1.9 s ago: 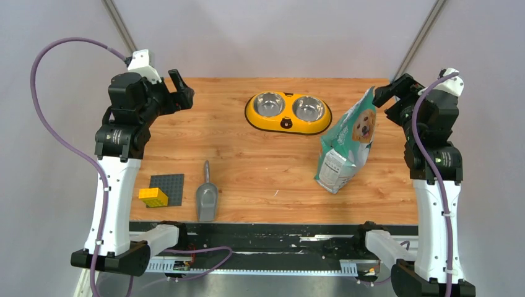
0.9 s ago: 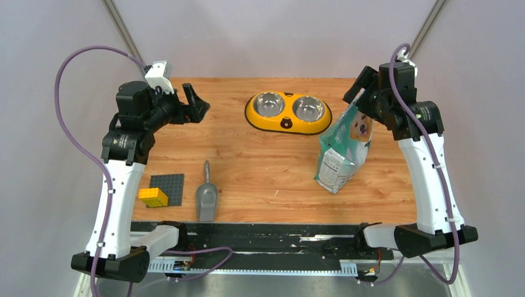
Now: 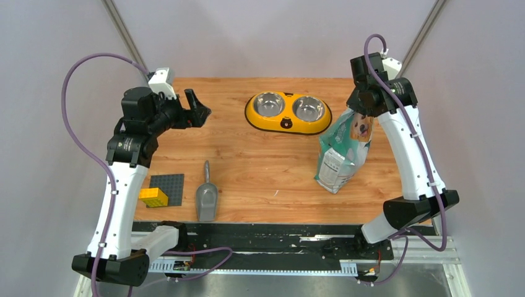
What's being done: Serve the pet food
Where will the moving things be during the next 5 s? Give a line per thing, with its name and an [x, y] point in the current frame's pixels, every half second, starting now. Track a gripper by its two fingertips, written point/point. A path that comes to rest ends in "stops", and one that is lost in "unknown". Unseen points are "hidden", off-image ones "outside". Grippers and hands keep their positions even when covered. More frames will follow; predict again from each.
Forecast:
teal pet food bag: [347, 144] [323, 139] [314, 135] [307, 133] [305, 134] [305, 134] [302, 133] [297, 131] [294, 131] stops
robot's left gripper: [187, 110]/[210, 110] [190, 112]/[211, 111] [230, 142]/[246, 141] [258, 137]/[273, 138] [269, 137]/[283, 137] [272, 134]/[285, 134] [281, 134]/[291, 135] [272, 126]/[284, 125] [257, 102]/[275, 104] [273, 87]/[289, 90] [278, 95]/[293, 97]
robot's right gripper: [357, 106]/[358, 107] [316, 104]/[317, 105] [303, 101]/[304, 101] [300, 86]/[308, 92] [334, 83]/[354, 97] [352, 124]/[364, 138] [326, 153]/[334, 164] [308, 159]/[317, 170] [321, 120]/[331, 129] [308, 107]/[318, 116] [306, 102]/[314, 111]

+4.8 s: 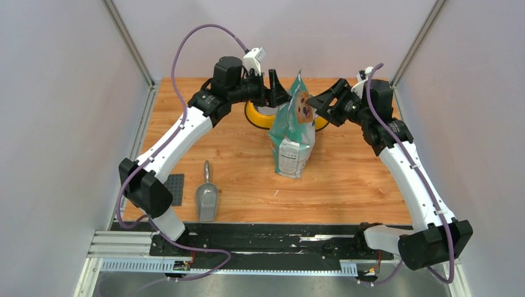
robot's left gripper: [278, 97]/[293, 99] [281, 91]/[293, 92] [288, 91]/[297, 92] [288, 95]/[295, 95] [291, 96]/[298, 97] [286, 95]/[298, 96] [286, 90]/[298, 91] [290, 89]/[295, 89] [293, 90]/[293, 90] [295, 93]/[295, 93] [293, 95]/[293, 95]
robot's right gripper: [307, 101]/[316, 110] [303, 102]/[311, 110] [302, 99]/[310, 107] [302, 99]/[309, 107] [300, 99]/[308, 107] [300, 99]/[308, 107] [299, 99]/[308, 108] [299, 99]/[308, 108] [299, 98]/[308, 106] [296, 91]/[301, 97] [296, 91]/[298, 95]

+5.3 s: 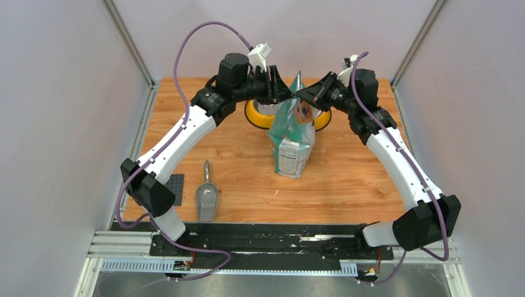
robot's left gripper: [289, 96]/[296, 96] [288, 100]/[295, 100] [291, 100]/[294, 100] [290, 100]/[295, 100] [290, 96]/[295, 95] [292, 95]/[296, 94] [293, 94]/[293, 94] [286, 89]/[286, 89] [286, 91]/[286, 91] [287, 95]/[287, 95] [282, 95]/[290, 94]

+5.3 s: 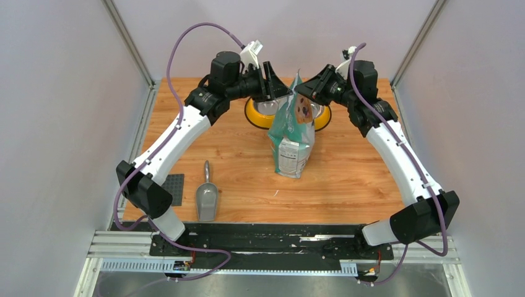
robot's left gripper: [284, 93]/[292, 92] [290, 98]/[295, 96] [293, 96]/[293, 96] [292, 95]/[292, 95] [290, 94]/[290, 94] [282, 91]/[282, 91] [280, 92]/[280, 92] [282, 93]/[282, 93] [280, 92]/[280, 92] [275, 93]/[275, 93] [275, 93]/[275, 93]
robot's right gripper: [296, 87]/[298, 89] [296, 88]/[297, 89] [296, 89]/[296, 90] [298, 90]/[298, 91] [306, 90]/[306, 90] [289, 88]/[301, 92] [282, 88]/[291, 92] [285, 89]/[286, 89] [281, 89]/[282, 89] [290, 93]/[291, 93] [302, 91]/[303, 92]

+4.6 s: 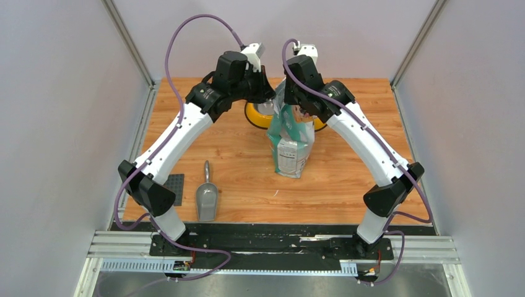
robot's left gripper: [275, 93]/[275, 93] [274, 92]/[274, 92] [269, 85]/[277, 86] [270, 86]/[284, 89] [285, 94]/[285, 94] [274, 91]/[274, 91] [267, 89]/[270, 90] [242, 76]/[263, 81] [208, 150]/[231, 150] [203, 174]/[222, 171] [211, 171]/[215, 170]
robot's right gripper: [292, 93]/[293, 93] [305, 91]/[306, 91] [297, 90]/[311, 91] [291, 91]/[305, 92] [296, 96]/[297, 96] [306, 93]/[307, 93] [305, 84]/[306, 84] [312, 77]/[329, 79] [316, 129]/[332, 132] [308, 148]/[325, 151] [305, 150]/[322, 153]

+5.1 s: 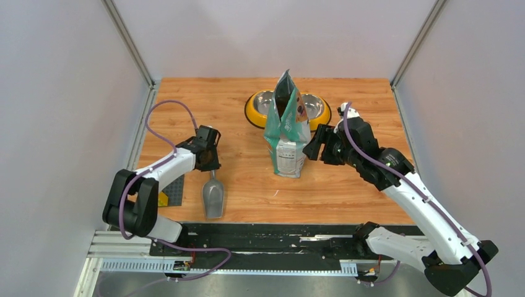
grey metal scoop: [213, 193] [222, 165] [230, 140] [235, 125] [245, 106] [254, 95] [260, 99] [276, 106] [277, 113] [279, 119] [277, 121]
robot's left gripper: [212, 168]/[216, 168] [224, 125]/[228, 125] [223, 108]/[227, 108] [215, 108]/[233, 106] [212, 100]/[235, 103] [242, 109]/[249, 112] [252, 112]/[253, 113] [266, 119]/[267, 121] [265, 122]/[266, 124] stops
robot's right gripper: [304, 150]/[321, 153] [277, 162]/[296, 161] [235, 144]/[255, 141] [240, 134]/[241, 134] [259, 102]/[260, 102] [259, 101]/[260, 101] [265, 98]/[288, 99] [284, 93]/[298, 87] [290, 100]/[300, 94] [292, 106]/[297, 103] [294, 110]/[298, 106]

